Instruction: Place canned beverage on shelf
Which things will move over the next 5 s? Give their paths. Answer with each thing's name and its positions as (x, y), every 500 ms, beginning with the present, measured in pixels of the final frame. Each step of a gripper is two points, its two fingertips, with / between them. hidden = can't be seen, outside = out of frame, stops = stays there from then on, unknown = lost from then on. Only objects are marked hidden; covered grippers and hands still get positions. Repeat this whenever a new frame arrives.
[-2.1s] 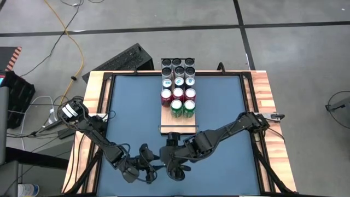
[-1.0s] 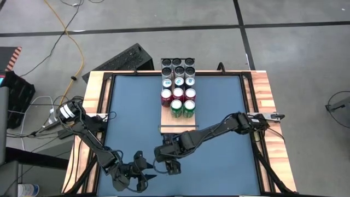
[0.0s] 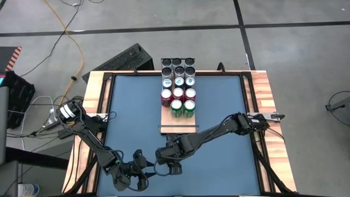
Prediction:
green soda can: hidden (168, 151) (161, 107) hidden hidden hidden hidden hidden hidden (166, 108) (166, 108)
robot's left gripper: (155, 166)/(157, 174) (155, 165)/(156, 173) (155, 164)/(157, 171) (149, 162)/(151, 169) (144, 158)/(147, 165) (141, 152)/(145, 157) (144, 146)/(148, 150) stops
robot's right gripper: (168, 162)/(167, 152) (169, 151)/(169, 140) (163, 112)/(166, 102) (158, 108)/(161, 99) (160, 113)/(160, 104) (163, 115)/(159, 107) (165, 111)/(161, 103) stops

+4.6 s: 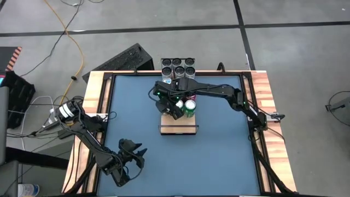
robot's left gripper: (143, 145)/(148, 149) (143, 144)/(148, 148) (142, 142)/(147, 146) (142, 141)/(147, 146) (142, 141)/(146, 146) (142, 141)/(146, 145) (141, 131)/(146, 135) (128, 107)/(129, 112) (123, 103)/(123, 111) (124, 108)/(123, 115) (128, 114)/(127, 120)
robot's right gripper: (167, 112)/(161, 103) (164, 112)/(158, 101) (161, 119)/(158, 113) (162, 114)/(161, 113) (162, 111)/(162, 111) (160, 108)/(160, 108) (182, 98)/(182, 98) (217, 90)/(217, 90) (242, 83)/(242, 83) (237, 94)/(237, 94) (231, 104)/(231, 104)

